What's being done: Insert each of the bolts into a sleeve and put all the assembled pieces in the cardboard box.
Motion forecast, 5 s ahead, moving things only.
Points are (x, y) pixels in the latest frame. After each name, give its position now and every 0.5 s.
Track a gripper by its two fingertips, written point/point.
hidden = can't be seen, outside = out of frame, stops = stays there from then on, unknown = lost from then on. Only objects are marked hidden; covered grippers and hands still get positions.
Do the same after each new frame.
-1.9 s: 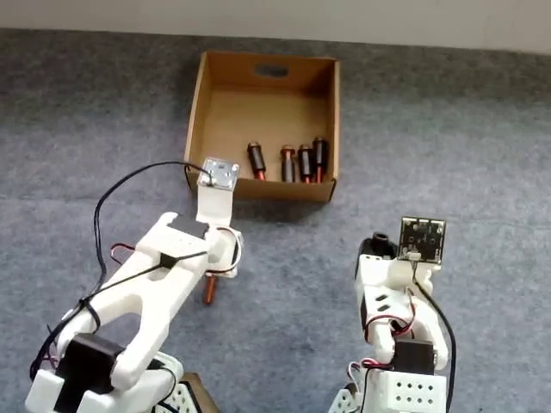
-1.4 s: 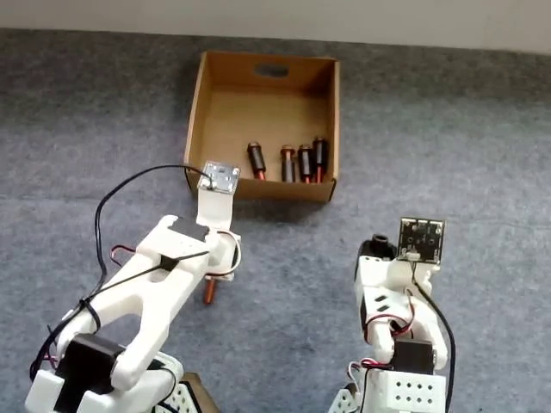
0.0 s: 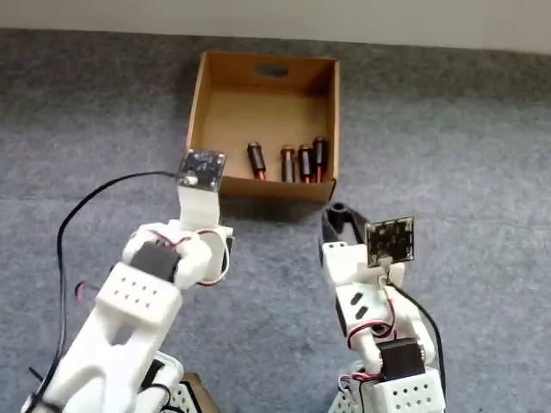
copper bolt: (208, 256) (233, 194) (268, 187) (286, 178) (295, 170) (297, 180) (297, 198) (297, 206) (318, 197) (327, 168) (303, 149)
black sleeve: (337, 218) (303, 206) (302, 203) (303, 203) (303, 203) (300, 204) (298, 204) (297, 205) (318, 198) (327, 166) (303, 147)
left gripper: (199, 237)/(215, 240) (216, 183)/(237, 184) (249, 174)/(272, 175) (269, 162)/(292, 163) (281, 153)/(303, 156) (284, 165)/(305, 168) (281, 178)/(309, 187) (264, 191)/(296, 202) (158, 211)/(191, 215) (117, 245)/(146, 246) (136, 263)/(159, 265)
right gripper: (327, 212)/(349, 211) (290, 203)/(315, 198) (289, 200)/(313, 194) (291, 200)/(314, 194) (291, 200)/(314, 194) (289, 201)/(312, 196) (287, 203)/(310, 197) (286, 203)/(309, 197) (307, 194)/(331, 189) (316, 162)/(339, 160) (293, 144)/(315, 141)

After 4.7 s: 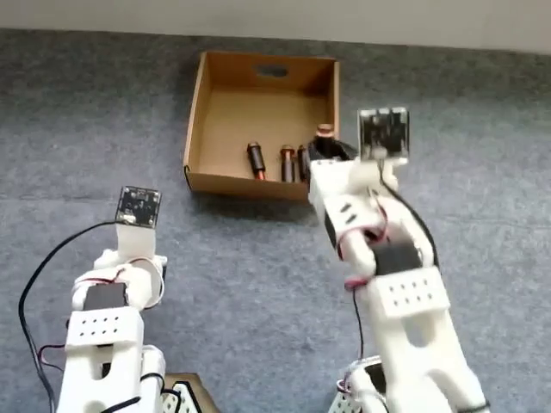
copper bolt: (323, 151) (290, 148) (258, 145) (239, 146) (239, 154) (246, 157) stops
black sleeve: (323, 149) (290, 145) (257, 142) (238, 143) (238, 151) (245, 152) stops
assembled bolt and sleeve: (257, 161) hidden hidden hidden hidden hidden hidden (274, 163) stops
left gripper: (133, 261)/(157, 263) (138, 264)/(161, 267) (143, 267)/(165, 271) (146, 269)/(167, 273) (146, 269)/(167, 273) (146, 269)/(167, 273) (146, 269)/(167, 273) (146, 269)/(167, 273) (142, 275)/(161, 278) (138, 280)/(155, 283) (135, 286)/(151, 288)
right gripper: (313, 145)/(335, 143) (281, 143)/(301, 140) (249, 142)/(267, 138) (230, 144)/(247, 140) (230, 152)/(248, 148) (237, 156)/(263, 151) (236, 143)/(263, 138) (319, 132)/(350, 129) (328, 188)/(352, 186) (336, 243)/(355, 242) (343, 289)/(357, 288)

